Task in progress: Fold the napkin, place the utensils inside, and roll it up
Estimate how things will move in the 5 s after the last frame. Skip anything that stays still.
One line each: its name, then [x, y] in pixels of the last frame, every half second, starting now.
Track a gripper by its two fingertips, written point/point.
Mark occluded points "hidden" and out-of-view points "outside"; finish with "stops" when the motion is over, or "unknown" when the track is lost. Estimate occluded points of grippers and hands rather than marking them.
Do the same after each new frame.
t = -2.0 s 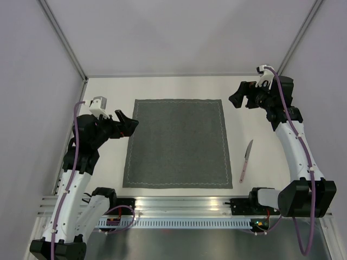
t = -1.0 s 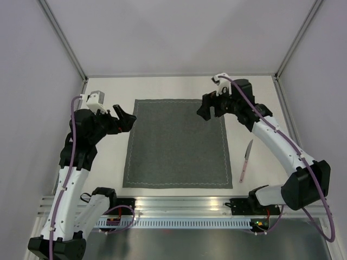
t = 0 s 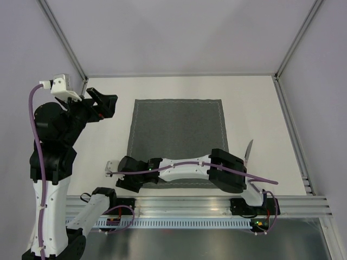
robot's left gripper: [96, 98]/[116, 95] [96, 99]/[116, 96] [98, 102]/[117, 98] [97, 103]/[117, 99] [97, 103]/[117, 99] [98, 103]/[117, 99] stops
robot's right gripper: [129, 187]/[132, 177] [125, 187]/[128, 177] [125, 187]/[128, 178] [125, 185]/[126, 181] [125, 183]/[125, 181] [123, 173]/[123, 173] [126, 174]/[128, 169] [127, 188]/[129, 181] [125, 188]/[127, 180] [126, 185]/[126, 182] [127, 181]/[127, 181]

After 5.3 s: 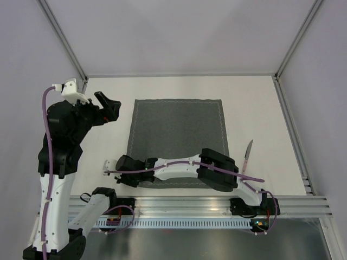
grey cloth napkin: [178, 144] [179, 143] [184, 140] [190, 135] [192, 133] [194, 131] [195, 130] [195, 130] stops
robot's left gripper: [100, 106]/[119, 102] [101, 106]/[120, 103] [103, 107]/[122, 103] [106, 106]/[124, 103] [108, 107]/[126, 103] [109, 106]/[127, 103] [110, 106]/[128, 103] [110, 106]/[128, 103] [111, 105]/[128, 102] [111, 105]/[129, 102] [118, 102]/[134, 96]
robot's right gripper: [127, 180]/[127, 180] [126, 166]/[126, 166] [151, 139]/[151, 139] [180, 121]/[180, 121] [194, 111]/[194, 111] [204, 107]/[204, 107] [209, 103]/[209, 103] [212, 101]/[212, 101] stops

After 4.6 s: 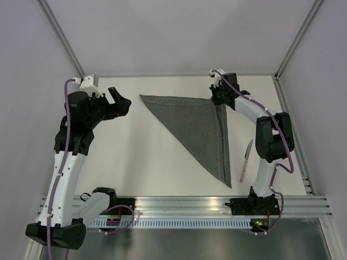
robot's left gripper: [112, 104]/[130, 101] [121, 105]/[136, 97] [129, 96]/[139, 88] [139, 93]/[146, 88] [137, 98]/[143, 95] [139, 98]/[141, 96] [139, 97]/[139, 97] [134, 98]/[134, 98] [135, 96]/[135, 95] [135, 96]/[137, 96] [134, 97]/[139, 93]
robot's right gripper: [214, 99]/[214, 99] [213, 99]/[213, 99] [213, 99]/[213, 99] [213, 99]/[213, 99] [213, 99]/[213, 99] [213, 99]/[213, 99] [212, 102]/[212, 102] [207, 103]/[207, 103] [207, 98]/[207, 98] [208, 93]/[208, 93] [209, 88]/[209, 88]

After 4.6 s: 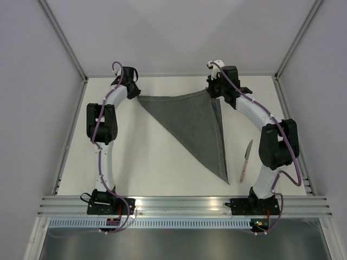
robot's left gripper: [135, 96]/[137, 95] [133, 97]/[140, 92] [133, 96]/[143, 90] [134, 96]/[145, 88] [134, 98]/[145, 91] [135, 99]/[146, 92] [137, 96]/[145, 91] [135, 102]/[142, 98] [133, 102]/[141, 97] [134, 100]/[144, 94] [134, 93]/[144, 86]
robot's right gripper: [209, 90]/[209, 90] [209, 88]/[209, 88] [211, 92]/[211, 92] [212, 97]/[212, 97] [213, 98]/[215, 97] [214, 94]/[220, 91] [218, 102]/[219, 102] [221, 125]/[221, 125] [240, 134]/[241, 133] [246, 158]/[252, 152] [243, 166]/[250, 162]

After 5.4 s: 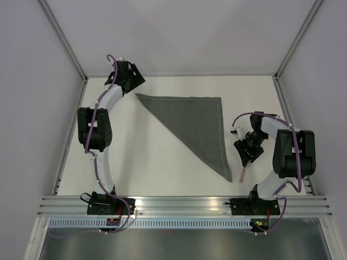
pink-handled knife: [246, 161] [246, 161] [246, 161] [246, 161] [246, 161] [244, 152] [241, 140] [238, 129] [222, 122] [204, 117] [179, 130]
robot's left gripper: [134, 87]/[144, 80] [134, 85]/[144, 79] [134, 83]/[144, 76] [135, 85]/[145, 79] [135, 83]/[145, 76] [134, 82]/[145, 76] [137, 83]/[147, 76] [135, 86]/[146, 80] [133, 86]/[144, 80] [127, 85]/[139, 79] [123, 90]/[136, 83]
robot's right gripper: [243, 166]/[250, 162] [244, 165]/[249, 162] [242, 165]/[248, 162] [243, 164]/[248, 162] [243, 162]/[246, 161] [235, 134]/[239, 132] [236, 133]/[241, 131] [240, 131]/[241, 131] [239, 121]/[240, 121] [206, 120]/[206, 120] [183, 133]/[184, 133]

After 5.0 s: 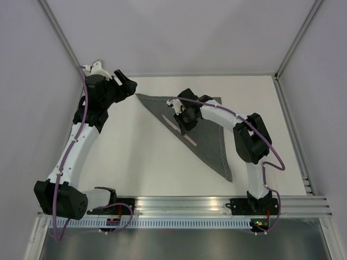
robot's left gripper: [123, 90]/[136, 83] [123, 93]/[136, 87] [124, 95]/[136, 89] [123, 96]/[137, 89] [125, 89]/[140, 85] [179, 124]/[193, 136] [205, 155]/[211, 173] [219, 166]/[220, 182] [225, 171]/[225, 184] [228, 174]/[228, 183] [229, 175]/[229, 177]
robot's right gripper: [183, 133]/[184, 133] [181, 133]/[181, 133] [181, 135]/[181, 135] [180, 136]/[182, 135] [177, 132]/[183, 128] [230, 96]/[237, 96] [237, 100]/[243, 100] [237, 101]/[241, 101] stops

